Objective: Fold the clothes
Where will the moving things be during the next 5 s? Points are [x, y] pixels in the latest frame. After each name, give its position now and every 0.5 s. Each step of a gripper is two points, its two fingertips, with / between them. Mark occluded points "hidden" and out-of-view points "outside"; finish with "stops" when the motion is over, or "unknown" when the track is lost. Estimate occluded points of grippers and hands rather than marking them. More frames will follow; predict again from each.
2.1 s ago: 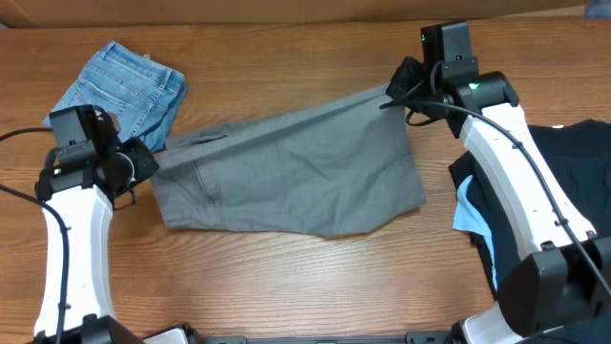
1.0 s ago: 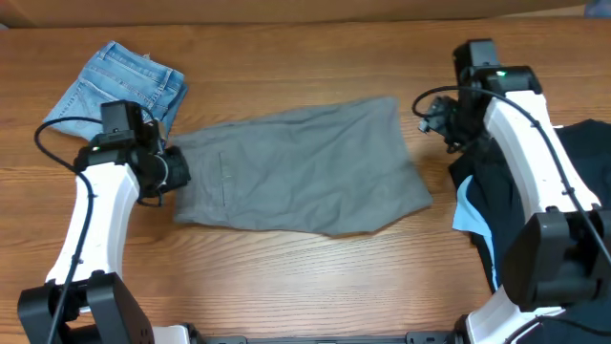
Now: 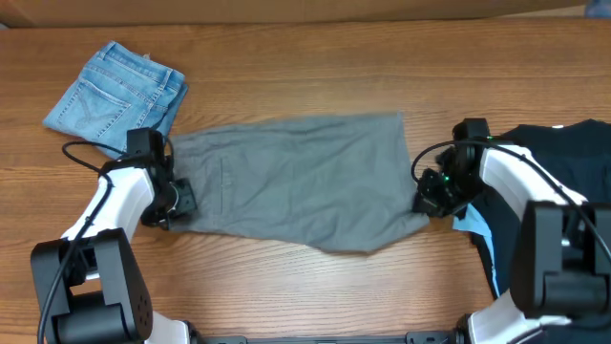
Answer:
grey shorts: [304, 181] [308, 186] [312, 191] stops
robot's left gripper: [179, 215]/[179, 214] [153, 211]/[160, 208] [181, 165]/[199, 162] [197, 175]/[200, 174] [188, 171]/[190, 170] [204, 149]/[205, 149] [241, 188]/[241, 188] [215, 187]/[215, 187] [264, 140]/[265, 140] [275, 156]/[275, 156] [223, 137]/[224, 137]
robot's right gripper: [417, 213]/[417, 213] [422, 198]/[450, 214] [419, 135]/[441, 147] [413, 140]/[413, 140] [424, 126]/[438, 132] [406, 160]/[426, 171] [379, 238]/[390, 243] [408, 246]/[418, 253] [389, 175]/[404, 181] [384, 202]/[394, 207] [400, 216]/[412, 222]

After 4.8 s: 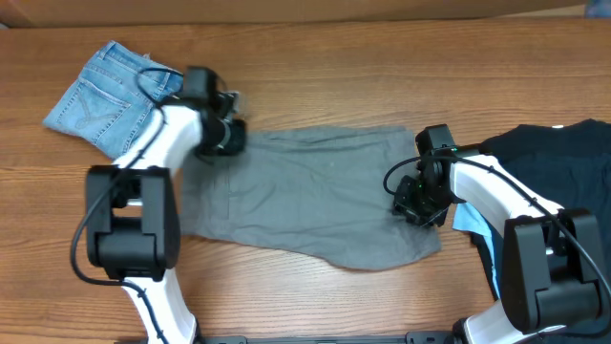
grey shorts: [310, 192] [312, 194] [313, 195] [313, 195] [316, 196] [314, 202] [252, 199] [242, 203] [257, 206] stops
robot's left gripper: [240, 146]/[240, 146] [195, 135]/[208, 133] [161, 180]/[200, 162] [178, 194]/[210, 181] [201, 182]/[214, 176] [210, 202]/[211, 201] [149, 156]/[149, 156] [202, 153]/[203, 153] [269, 174]/[271, 174] [274, 177]/[297, 177] [222, 153]/[230, 152]
robot's right gripper: [397, 215]/[409, 221] [393, 195]/[416, 205] [382, 197]/[400, 202] [381, 207]/[391, 211] [382, 207]/[391, 211] [385, 214]/[390, 216] [383, 200]/[388, 202] [382, 195]/[389, 197] [385, 199]/[392, 202] [383, 199]/[395, 203] [342, 201]/[354, 201]

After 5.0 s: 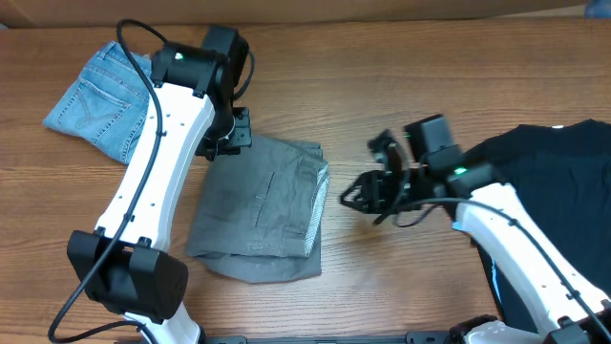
grey shorts: [260, 209] [260, 209] [260, 208] [278, 204] [297, 199] [311, 195] [311, 195] [308, 197] [305, 199] [311, 193] [318, 185]
robot's left gripper: [222, 153]/[230, 152] [223, 203]/[228, 202] [206, 217]/[214, 215] [215, 213]/[223, 211] [220, 212]/[228, 211] [229, 211]/[238, 209] [254, 193]/[260, 193] [251, 219]/[256, 219] [239, 207]/[244, 207] [238, 239]/[250, 236] [218, 174]/[237, 165]
robot's right gripper: [342, 201]/[354, 201] [299, 239]/[306, 240] [313, 258]/[315, 258] [287, 173]/[295, 173] [327, 179]/[330, 181] [366, 173]/[373, 175] [338, 217]/[351, 215] [359, 247]/[363, 247] [345, 216]/[354, 215] [356, 194]/[375, 196] [355, 186]/[379, 188]

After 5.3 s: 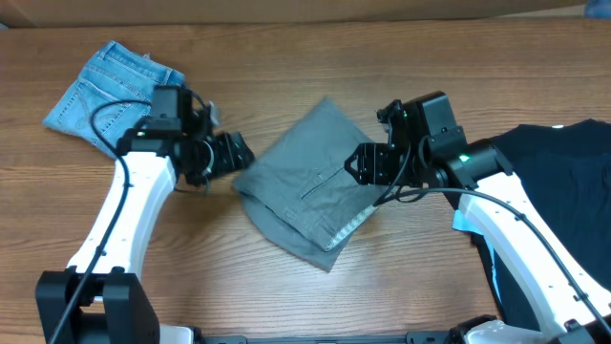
grey shorts: [316, 184] [316, 184] [321, 181] [327, 177] [331, 174] [333, 174] [337, 171] [313, 172] [274, 150] [189, 65] [153, 79]
robot's left gripper: [225, 169]/[254, 158] [248, 219]/[282, 204] [280, 226]/[308, 202] [296, 211]/[316, 185] [288, 210]/[308, 181] [298, 209]/[322, 181] [305, 197]/[313, 187] [295, 201]/[296, 200] [260, 143]/[261, 143] [187, 48]/[188, 48] [128, 40]/[128, 39]
robot's right gripper: [347, 166]/[373, 167] [344, 177]/[368, 182] [343, 181]/[367, 187] [345, 183]/[367, 190] [353, 189]/[356, 191] [349, 190]/[350, 191] [349, 190]/[350, 191] [353, 198]/[354, 198] [359, 159]/[362, 160] [361, 167]/[365, 168] [365, 179]/[368, 180]

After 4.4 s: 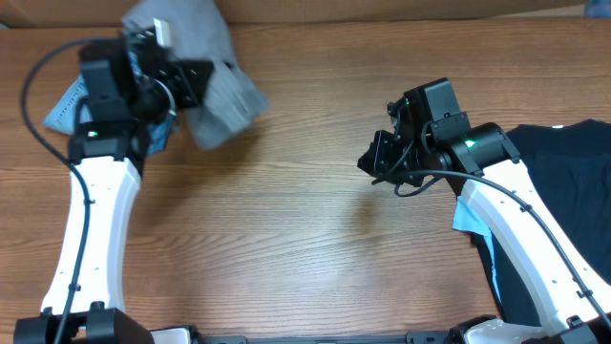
grey shorts: [196, 62] [160, 76] [124, 90] [105, 101] stops
robot's left gripper: [205, 64]/[207, 63] [135, 33]/[136, 32] [79, 89]/[91, 62] outside/[7, 93] [110, 117]/[150, 100] [151, 164]/[216, 179] [145, 185]/[210, 195] stops
robot's right gripper: [360, 164]/[364, 166] [365, 177]/[368, 179] [366, 182]/[370, 183] [367, 183]/[370, 184] [378, 172]/[382, 173] [435, 158]/[491, 148] [444, 196]/[502, 185] [443, 201]/[501, 190] [443, 184]/[505, 165] [419, 171]/[477, 146] [413, 199]/[467, 176]

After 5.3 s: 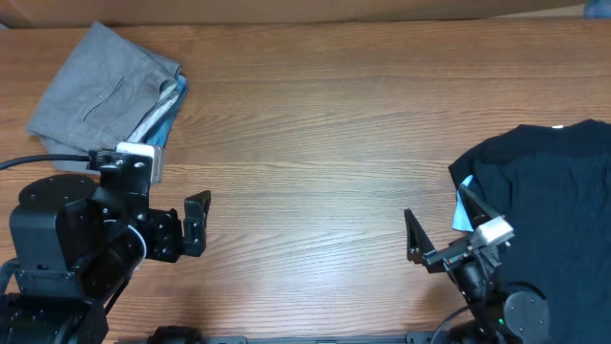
robot's left gripper: [144, 186]/[209, 195] [144, 186]/[209, 195] [144, 186]/[209, 195] [144, 186]/[209, 195] [144, 186]/[209, 195] [139, 187]/[205, 196] [142, 187]/[207, 198] [167, 199]/[222, 209] [177, 198]/[229, 207] stops
robot's right gripper: [407, 209]/[457, 186] [395, 212]/[441, 191] [392, 215]/[437, 194] stops

